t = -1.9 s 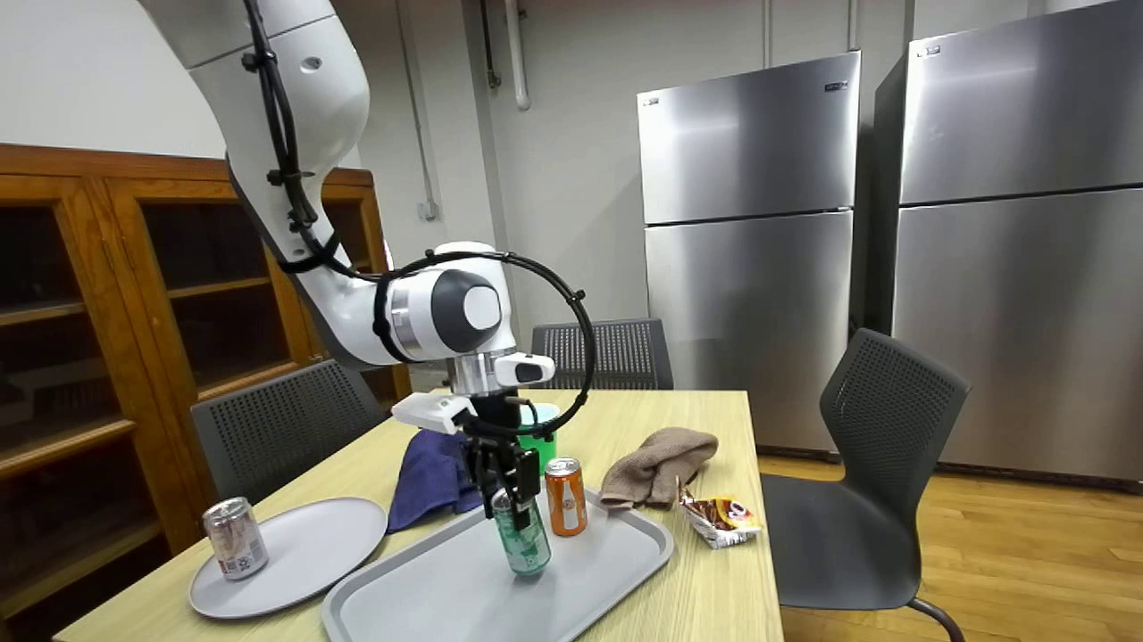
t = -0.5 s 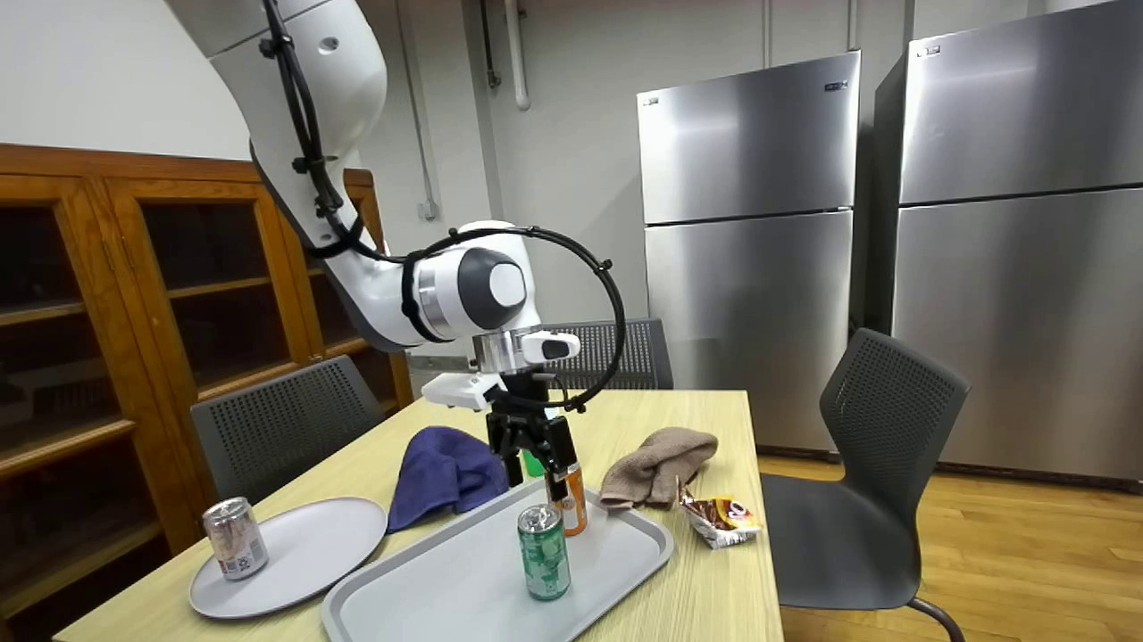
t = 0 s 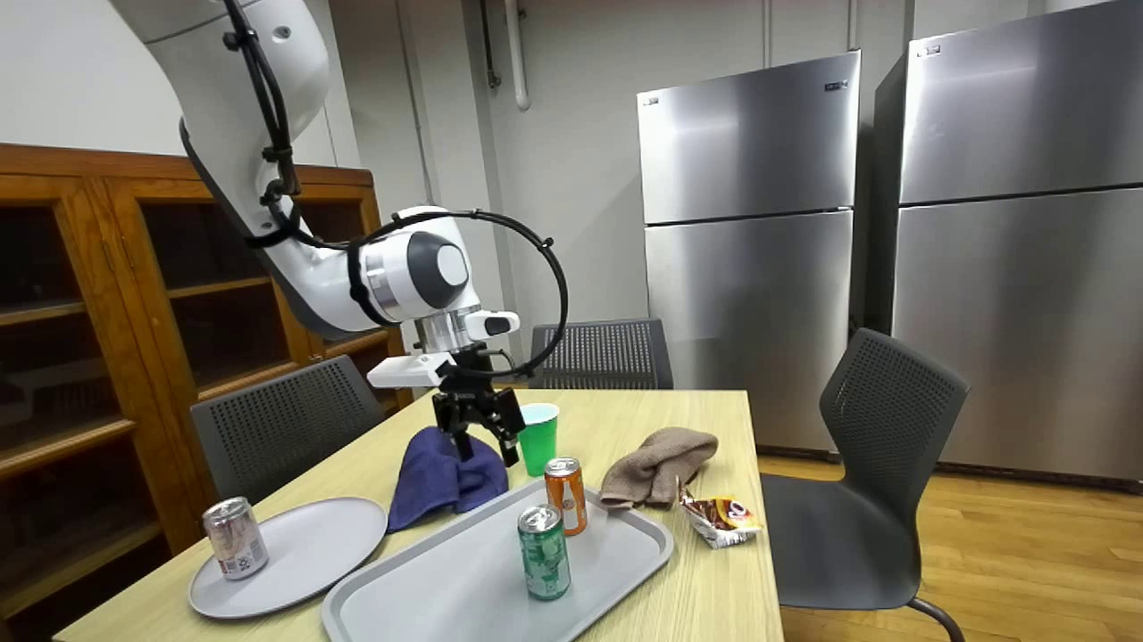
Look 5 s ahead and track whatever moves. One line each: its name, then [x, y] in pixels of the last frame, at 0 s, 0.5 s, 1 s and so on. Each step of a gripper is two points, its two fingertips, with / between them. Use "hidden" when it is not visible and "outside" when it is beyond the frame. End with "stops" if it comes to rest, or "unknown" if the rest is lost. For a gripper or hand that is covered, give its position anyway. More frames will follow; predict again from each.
gripper: [513, 463]/[470, 460] [449, 445]/[404, 447] [384, 429]/[335, 435] [335, 427]/[281, 437] [302, 439]/[242, 454] [280, 462]/[215, 480] [275, 481]/[208, 501] [273, 499]/[203, 521] [271, 506]/[201, 529] stops

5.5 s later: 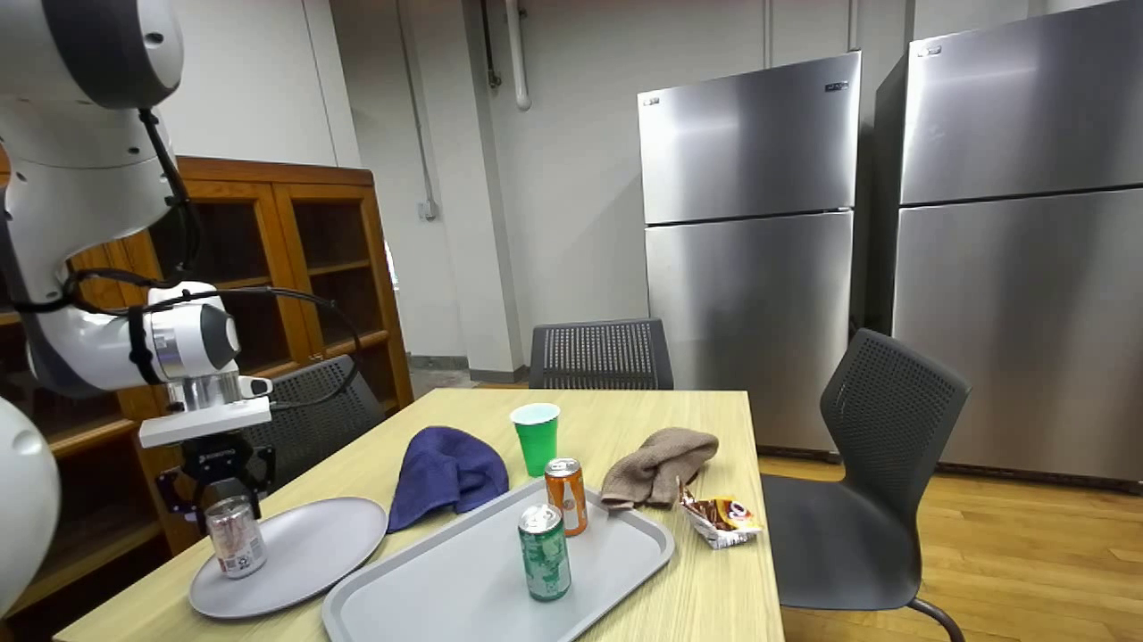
silver soda can: [236, 537] [268, 504] [320, 473] [362, 472] [398, 482] [429, 496] [450, 506] [454, 521] stops
gripper: [258, 514]/[211, 530] [288, 483]/[244, 497] [337, 456]/[298, 468] [379, 454]/[341, 463] [415, 463]/[376, 471] [448, 479]/[410, 484] [467, 490]/[429, 494] [470, 505]/[432, 508] [476, 499]/[427, 503] [480, 441]/[426, 443] [478, 421]/[425, 422]

